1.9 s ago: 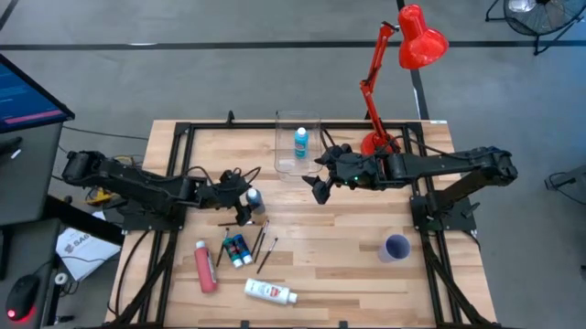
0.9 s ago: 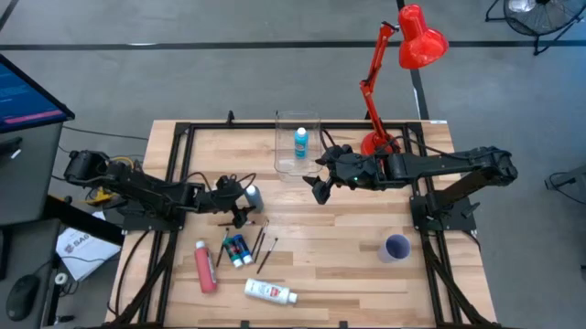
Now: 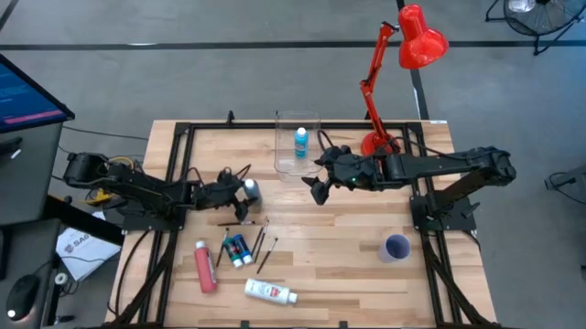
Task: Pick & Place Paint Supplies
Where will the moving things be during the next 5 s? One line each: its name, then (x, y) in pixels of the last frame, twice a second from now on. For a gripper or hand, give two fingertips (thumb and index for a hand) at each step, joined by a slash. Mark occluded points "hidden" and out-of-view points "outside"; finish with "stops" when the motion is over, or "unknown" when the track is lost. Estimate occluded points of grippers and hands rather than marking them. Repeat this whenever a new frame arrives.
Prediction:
gray paint bottle: (253, 194) (252, 191) (260, 199) (271, 200) (273, 199) (273, 200) (272, 203) (272, 205) (272, 205) (271, 203) (273, 179)
robot's left gripper: (249, 184)/(258, 198) (251, 182)/(259, 194) (260, 197)/(263, 203) (276, 197)/(276, 204) (277, 195)/(277, 202) (277, 197)/(277, 203) (277, 200)/(277, 207) (277, 200)/(276, 207) (277, 199)/(276, 206) (277, 199)/(276, 207) (270, 194)/(272, 203)
robot's right gripper: (302, 178)/(314, 163) (302, 177)/(314, 162) (297, 176)/(309, 162) (294, 181)/(304, 166) (277, 192)/(288, 175) (261, 204)/(271, 182) (260, 205)/(265, 191) (261, 207)/(266, 193) (264, 205)/(267, 196) (264, 199)/(267, 191) (264, 183)/(268, 176)

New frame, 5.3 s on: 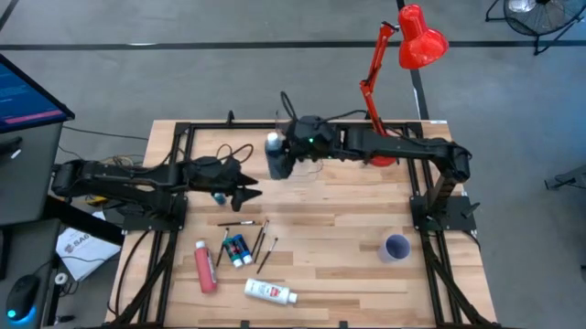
gray paint bottle: (276, 156) (283, 121) (284, 132) (296, 112) (307, 114) (306, 115) (310, 114) (314, 122) (316, 126) stops
robot's right gripper: (270, 150)/(275, 144) (279, 114)/(285, 109) (279, 123)/(286, 117) (292, 102)/(299, 98) (303, 112)/(310, 109) (304, 108)/(310, 104) (303, 108)/(308, 104) (309, 117)/(314, 112) (312, 119)/(317, 115) (313, 122)/(318, 118) (312, 124)/(320, 117)

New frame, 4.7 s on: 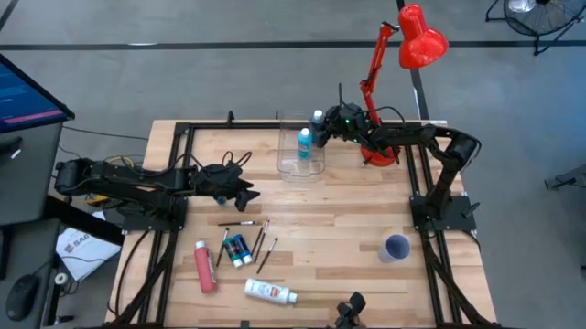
human hand on the right: outside outside (344, 325)/(353, 314) (337, 319)/(346, 308) outside outside outside outside outside outside (328, 327)/(336, 320)
robot's left gripper: (253, 186)/(260, 193) (253, 185)/(260, 193) (253, 185)/(260, 193) (253, 185)/(260, 193) (254, 187)/(260, 194) (256, 186)/(261, 194) (260, 180)/(265, 187) (260, 171)/(266, 177) stops
robot's right gripper: (313, 123)/(319, 118) (311, 124)/(320, 116) (308, 118)/(317, 111) (304, 104)/(313, 97) (292, 102)/(301, 93) (306, 141)/(309, 127) (318, 163)/(316, 148) (309, 133)/(312, 121) (303, 135)/(305, 121) stops

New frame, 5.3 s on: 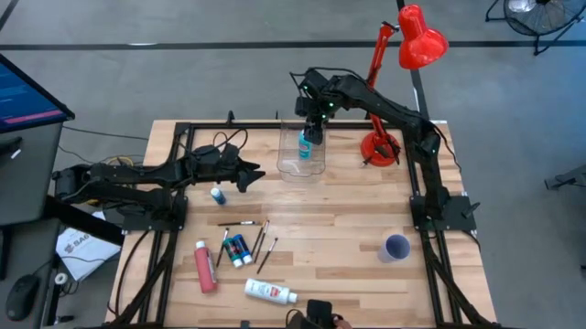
turquoise paint bottle: (305, 143) (305, 143) (305, 142) (306, 135) (307, 128) (307, 128) (306, 128) hidden hidden (307, 128) (307, 128)
human hand on the right: (329, 327)/(337, 320) (329, 327)/(337, 320) (329, 326)/(337, 320) (332, 321)/(340, 313) (335, 316)/(342, 307) (335, 314)/(342, 304) (334, 311)/(342, 301) outside outside outside outside
robot's left gripper: (260, 166)/(265, 173) (261, 168)/(265, 174) (261, 168)/(265, 174) (261, 168)/(265, 174) (261, 168)/(265, 174) (261, 168)/(265, 174) (261, 168)/(265, 174) (261, 167)/(266, 173) (261, 165)/(264, 172) (257, 198)/(256, 206) (237, 216)/(238, 224)
robot's right gripper: (304, 135)/(306, 123) (303, 140)/(306, 128) (305, 134)/(306, 129) (306, 124)/(308, 118) (308, 122)/(310, 116) (307, 123)/(310, 114) (305, 121)/(309, 112) (303, 113)/(308, 101) (289, 118)/(294, 105) (283, 191)/(286, 176) (271, 228)/(276, 210)

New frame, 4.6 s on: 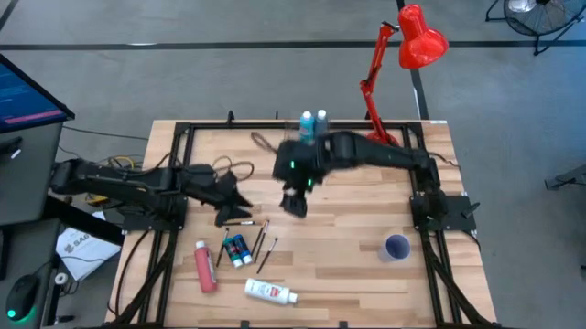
robot's left gripper: (252, 208)/(252, 216) (238, 215)/(239, 223) (243, 213)/(243, 222) (246, 220)/(246, 229) (251, 219)/(251, 228) (252, 217)/(253, 226) (252, 217)/(252, 226) (250, 217)/(251, 226) (248, 219)/(248, 228) (249, 219)/(249, 224) (249, 222)/(249, 222)
robot's right gripper: (280, 205)/(283, 190) (264, 227)/(271, 210) (249, 247)/(256, 229) (257, 252)/(265, 236) (276, 240)/(285, 227) (278, 241)/(286, 227) (270, 248)/(274, 232) stops

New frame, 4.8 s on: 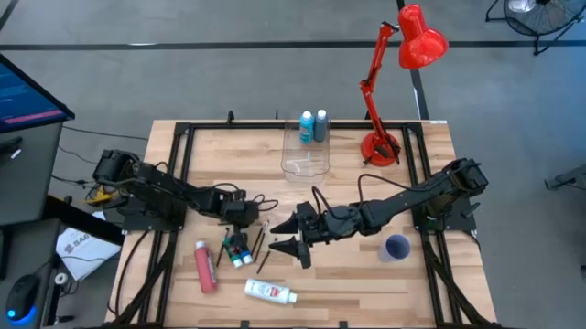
black paintbrush: (238, 222) (243, 218) (248, 214) (254, 211) (260, 208) (261, 207) (260, 206) (259, 204) (258, 204) (259, 207) (267, 222)
robot's left gripper: (249, 221)/(249, 222) (251, 219)/(251, 219) (259, 207)/(259, 207) (271, 201)/(271, 201) (273, 193)/(273, 193) (267, 183)/(267, 183) (266, 184)/(266, 184) (265, 186)/(265, 186) (266, 187)/(266, 187) (267, 190)/(267, 190) (267, 193)/(262, 197)
robot's right gripper: (269, 245)/(270, 232) (269, 245)/(270, 232) (268, 244)/(270, 231) (268, 241)/(270, 228) (267, 236)/(269, 224) (261, 210)/(263, 202) (258, 192)/(260, 186) (258, 198)/(259, 195) (258, 197)/(259, 196) (260, 200)/(260, 200) (269, 214)/(269, 214)

